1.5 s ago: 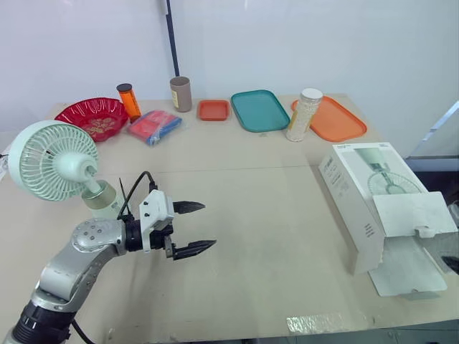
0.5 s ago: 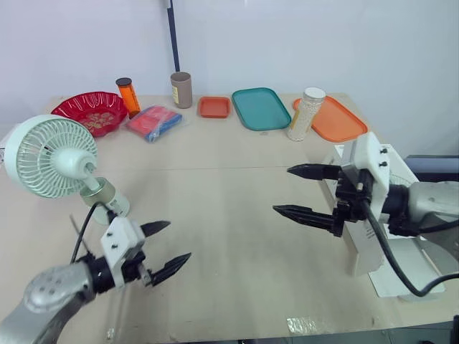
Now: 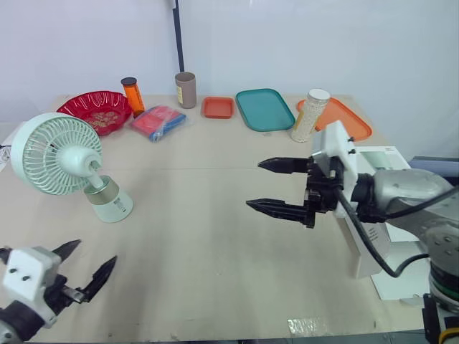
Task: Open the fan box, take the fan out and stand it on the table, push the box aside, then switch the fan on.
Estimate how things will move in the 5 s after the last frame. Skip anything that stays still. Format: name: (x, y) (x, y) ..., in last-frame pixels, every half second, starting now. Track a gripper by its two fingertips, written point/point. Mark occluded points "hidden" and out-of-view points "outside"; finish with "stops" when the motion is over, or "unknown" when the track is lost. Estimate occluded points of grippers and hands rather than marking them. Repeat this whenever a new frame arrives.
mint green desk fan: (65, 167) (65, 167) (65, 167) (65, 167) (65, 167) (65, 167) (66, 163) (92, 144) (149, 148) (177, 153) (183, 153)
left gripper: (81, 240)/(117, 256) (41, 229)/(79, 242) (0, 219)/(42, 227) (16, 176)/(57, 188) (21, 173)/(60, 182) (26, 170)/(62, 176) (38, 166)/(64, 171) (67, 150)/(93, 154) (130, 149)/(149, 156) (161, 151)/(177, 158) (167, 151)/(184, 158)
right gripper: (257, 165)/(245, 202) (246, 164)/(234, 200) (235, 163)/(222, 197) (232, 166)/(220, 200) (234, 169)/(222, 203) (235, 171)/(223, 206) (234, 175)/(223, 210) (234, 175)/(223, 211) (231, 166)/(214, 197) (222, 159)/(202, 188) (212, 163)/(196, 181)

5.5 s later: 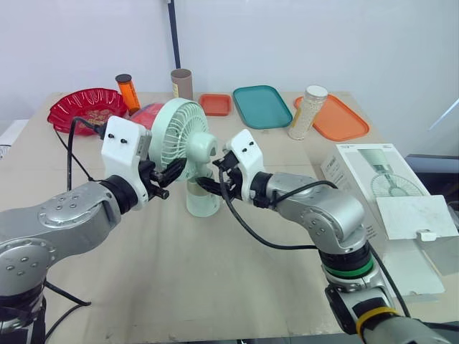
mint green desk fan: (186, 153) (189, 153) (190, 154) (190, 155) (190, 156) (188, 157) (186, 159) (186, 158) (187, 157) (188, 155) (193, 176)
left gripper: (170, 151)/(186, 158) (173, 150)/(189, 158) (173, 151)/(190, 158) (174, 151)/(190, 159) (174, 152)/(191, 160) (170, 148)/(190, 157) (166, 144)/(189, 153) (153, 148)/(178, 161) (135, 158)/(160, 175) (116, 168)/(142, 189) (136, 191)/(150, 223)
right gripper: (210, 162)/(195, 179) (207, 161)/(193, 178) (206, 163)/(194, 177) (204, 165)/(196, 175) (203, 166)/(197, 173) (202, 168)/(196, 175) (201, 169)/(195, 176) (201, 169)/(195, 176) (201, 168)/(195, 175) (201, 167)/(195, 174) (203, 185)/(200, 194)

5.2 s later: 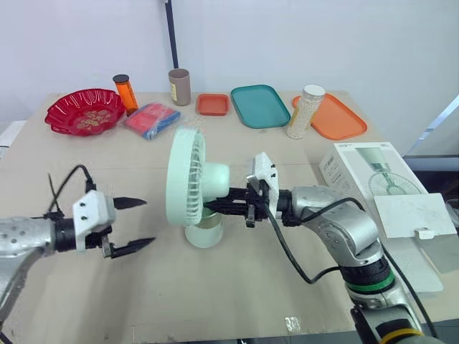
mint green desk fan: (196, 186) (196, 202) (197, 205) (200, 204) (202, 204) (203, 203) (202, 203) (202, 203) stops
left gripper: (147, 202)/(156, 238) (160, 212)/(167, 248) (170, 219)/(173, 242) (184, 224)/(184, 226) (186, 222)/(186, 225) (189, 222)/(189, 225) (191, 223)/(191, 225) stops
right gripper: (204, 195)/(202, 205) (205, 207)/(204, 218) stops

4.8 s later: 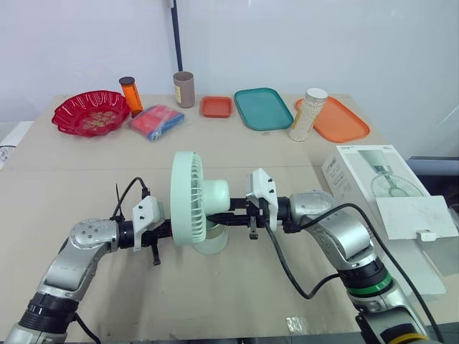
mint green desk fan: (198, 202) (198, 202) (197, 202) (197, 202) (196, 203) (207, 206) (217, 209) (219, 211) (213, 210) (220, 205) (236, 195)
left gripper: (194, 224)/(194, 227) (195, 224)/(195, 227) (195, 225)/(195, 228) (193, 226)/(193, 228) (189, 226)/(189, 229) (172, 225)/(172, 228) (164, 226)/(164, 228) (168, 226)/(168, 228) (170, 222)/(171, 224) stops
right gripper: (207, 207)/(206, 217) (207, 207)/(206, 217) (207, 207)/(206, 217) (206, 207)/(206, 217) (206, 208)/(205, 218) (214, 211)/(214, 222) (223, 215)/(223, 226) (226, 217)/(227, 228) (221, 216)/(222, 227) (226, 210)/(227, 221) (238, 200)/(238, 211)

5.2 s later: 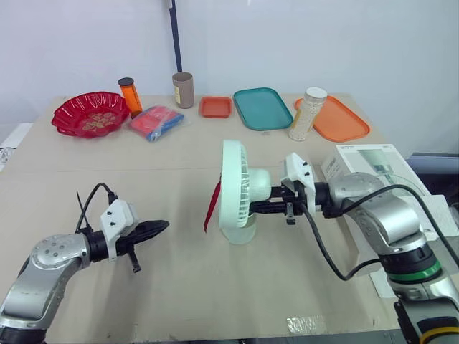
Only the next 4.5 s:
mint green desk fan: (242, 191) (242, 190) (243, 189) (245, 188) (250, 189) stops
left gripper: (169, 222)/(169, 224) (169, 221)/(170, 223) (171, 220)/(171, 222) (172, 219)/(173, 221) (173, 219)/(174, 221) (174, 218)/(175, 220) (175, 218)/(176, 221) (175, 226)/(176, 228) (171, 230)/(176, 238) (160, 225)/(174, 249)
right gripper: (243, 196)/(242, 207) (244, 195)/(243, 207) (246, 194)/(245, 206) (249, 193)/(248, 204) (254, 195)/(252, 206) (257, 188)/(253, 220) (265, 192)/(258, 228) (282, 203)/(274, 238) (299, 212)/(288, 246) (310, 218)/(293, 252)

